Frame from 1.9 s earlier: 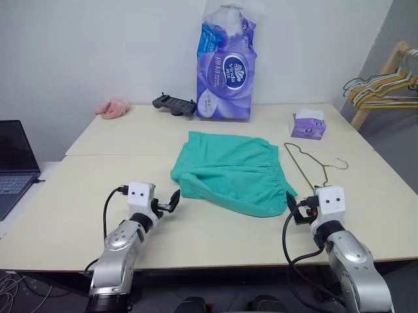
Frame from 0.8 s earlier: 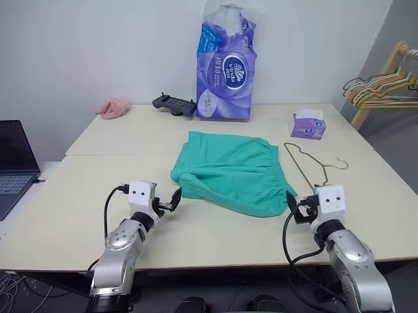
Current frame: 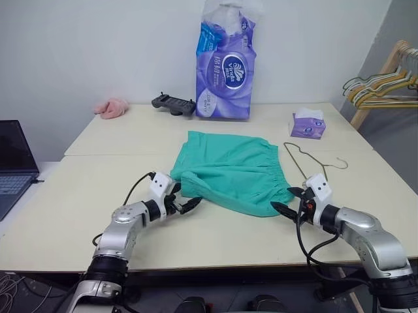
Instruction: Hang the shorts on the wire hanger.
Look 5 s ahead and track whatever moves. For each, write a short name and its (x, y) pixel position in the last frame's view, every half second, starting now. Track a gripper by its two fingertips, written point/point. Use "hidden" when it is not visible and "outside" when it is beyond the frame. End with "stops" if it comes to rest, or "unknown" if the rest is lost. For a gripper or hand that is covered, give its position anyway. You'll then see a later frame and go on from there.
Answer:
teal shorts: (231, 171) (231, 171) (231, 172) (231, 175) (228, 171) (218, 81) (208, 109) (220, 156) (221, 163) stops
olive green wire hanger: (313, 167) (313, 167) (313, 167) (313, 167) (313, 167) (312, 164) (301, 158) (313, 163) (312, 162) stops
left gripper: (202, 197)/(184, 184) (212, 201)/(192, 186) (206, 201)/(195, 194) (196, 206)/(192, 204) (193, 159)/(190, 156) (152, 62)/(150, 60) (146, 163)/(144, 161) (145, 225)/(143, 223) (167, 175)/(159, 170) (177, 158)/(162, 144) (172, 165)/(159, 151)
right gripper: (270, 202)/(287, 188) (276, 192)/(293, 184) (276, 198)/(284, 193) (277, 207)/(280, 205) (266, 176)/(267, 173) (262, 87)/(264, 84) (252, 135)/(254, 132) (251, 192)/(253, 189) (254, 195)/(256, 193) stops

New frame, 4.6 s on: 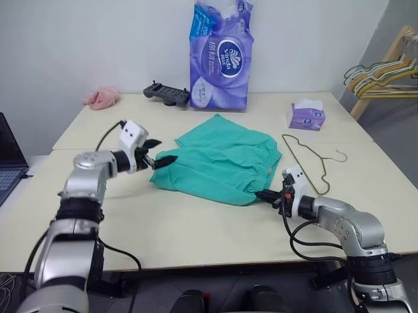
teal shorts: (221, 162) (219, 162) (217, 162) (217, 161) (208, 213) (219, 55) (200, 123) (207, 175) (208, 183) (201, 205) (202, 211)
olive green wire hanger: (312, 162) (310, 161) (309, 160) (309, 160) (318, 159) (318, 158) (300, 152) (321, 160) stops
left gripper: (178, 157)/(162, 142) (171, 168)/(158, 154) (164, 178)/(155, 166) (164, 176)/(162, 173) (140, 286)/(139, 282) (140, 9)/(138, 6) (139, 147)/(138, 144) (144, 230)/(143, 228) (146, 240)/(145, 238) (122, 273)/(120, 270) (122, 275)/(120, 271)
right gripper: (254, 194)/(256, 192) (253, 195)/(255, 193) (253, 197)/(255, 195) (252, 194)/(254, 192) (263, 236)/(265, 233) (277, 22)/(278, 18) (250, 123)/(251, 121) (248, 216)/(250, 214) (257, 223)/(259, 221) (261, 239)/(263, 237) (263, 261)/(265, 258)

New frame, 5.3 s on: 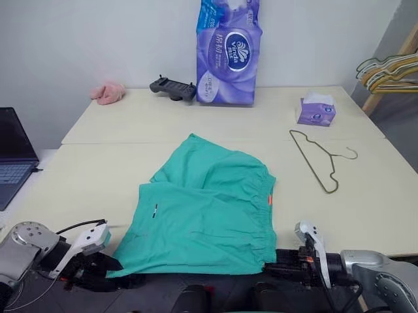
teal shorts: (204, 211) (197, 212) (196, 212) (195, 210) (194, 209) (192, 210) stops
olive green wire hanger: (321, 159) (319, 158) (320, 156) (317, 155) (313, 156) (311, 157) stops
left gripper: (121, 286)/(123, 268) (76, 299)/(84, 270) (141, 202)/(134, 184) (192, 152)/(175, 140) (205, 172)/(186, 160) (201, 184)/(182, 174) (200, 185)/(181, 174) (202, 193)/(184, 181) (212, 189)/(194, 175) (237, 170)/(220, 153) (261, 171)/(248, 148)
right gripper: (263, 269)/(265, 265) (306, 287)/(313, 271) (273, 216)/(287, 202) (245, 171)/(265, 160) (236, 175)/(258, 165) (242, 178)/(263, 168) (242, 183)/(261, 167) (237, 197)/(255, 180) (253, 194)/(272, 182) (288, 180)/(310, 175) (310, 176)/(332, 173)

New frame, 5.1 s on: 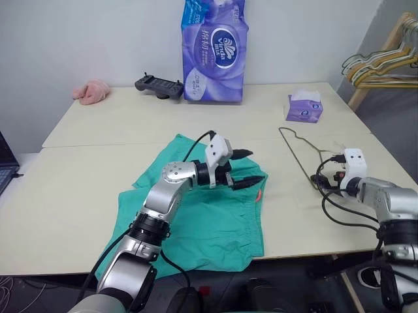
teal shorts: (189, 211) (189, 211) (187, 212) (186, 213) (184, 215) (184, 216) (182, 216) (179, 218) stops
olive green wire hanger: (309, 156) (307, 155) (308, 155) (307, 149) (305, 143) (296, 129) (278, 117) (303, 121) (290, 119) (268, 117) (263, 115)
left gripper: (265, 177)/(253, 153) (263, 184)/(254, 158) (260, 176)/(250, 151) (252, 170)/(244, 147) (244, 163)/(238, 142) (241, 161)/(236, 142) (246, 164)/(241, 144) (241, 153)/(237, 133) (242, 157)/(238, 136) (243, 164)/(240, 143) (238, 153)/(237, 149)
right gripper: (311, 179)/(332, 174) (312, 174)/(329, 171) (319, 175)/(321, 173) (328, 158)/(329, 158) (336, 142)/(337, 143) (334, 120)/(335, 123) (316, 109)/(317, 112) (340, 114)/(342, 117) (326, 109)/(328, 112) (304, 100)/(306, 103) (304, 100)/(305, 102)

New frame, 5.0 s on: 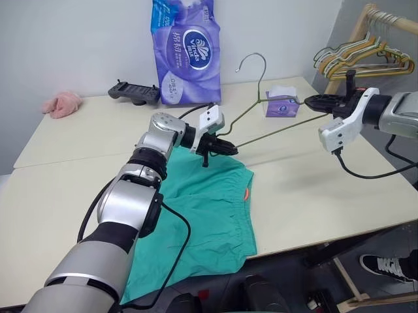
teal shorts: (178, 218) (178, 218) (180, 218) (181, 218) (182, 218) (182, 218) (182, 218) (182, 218) (187, 217) (192, 215) (195, 214)
olive green wire hanger: (263, 115) (263, 115) (261, 120) (271, 124) (268, 126) (267, 124) (268, 121) (276, 123) (292, 166) (309, 210) (322, 240)
left gripper: (238, 153)/(237, 149) (237, 150)/(236, 147) (230, 139)/(229, 136) (235, 129)/(234, 126) (237, 125)/(236, 122) (236, 128)/(235, 118) (233, 132)/(234, 112) (222, 133)/(222, 101) (216, 166)/(211, 136) (210, 200)/(200, 171) (209, 220)/(196, 194)
right gripper: (304, 100)/(305, 102) (302, 108)/(302, 117) (314, 101)/(307, 131) (321, 106)/(310, 136) (317, 108)/(306, 137) (315, 112)/(307, 133) (313, 118)/(309, 129) (319, 130)/(317, 133) (323, 191)/(323, 194) (328, 252)/(329, 255) (335, 298)/(336, 301)

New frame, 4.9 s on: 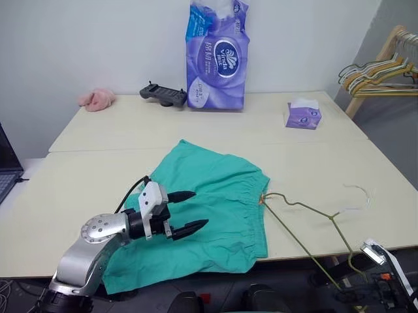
teal shorts: (195, 215) (195, 213) (195, 213) (196, 213) (196, 213) (196, 213) (196, 212) (198, 212) (200, 211) (202, 210) (197, 210)
olive green wire hanger: (322, 240) (320, 243) (330, 246) (331, 238) (328, 237) (322, 240) (318, 240) (313, 242) (305, 237) (290, 213) (286, 204)
left gripper: (209, 220)/(196, 194) (209, 220)/(196, 194) (209, 220)/(196, 194) (209, 220)/(196, 194) (208, 221)/(196, 194) (207, 222)/(196, 195) (207, 222)/(195, 195) (207, 223)/(195, 196) (207, 223)/(194, 196) (211, 209)/(198, 183) (214, 196)/(200, 170)
right gripper: (335, 296)/(336, 299) (336, 305)/(337, 308) (349, 308)/(351, 311) (349, 300)/(351, 303) (345, 298)/(346, 301) (339, 301)/(340, 305) (334, 302)/(335, 306) (329, 305)/(330, 308) (318, 295)/(319, 298) (289, 259)/(291, 262) (285, 249)/(286, 251)

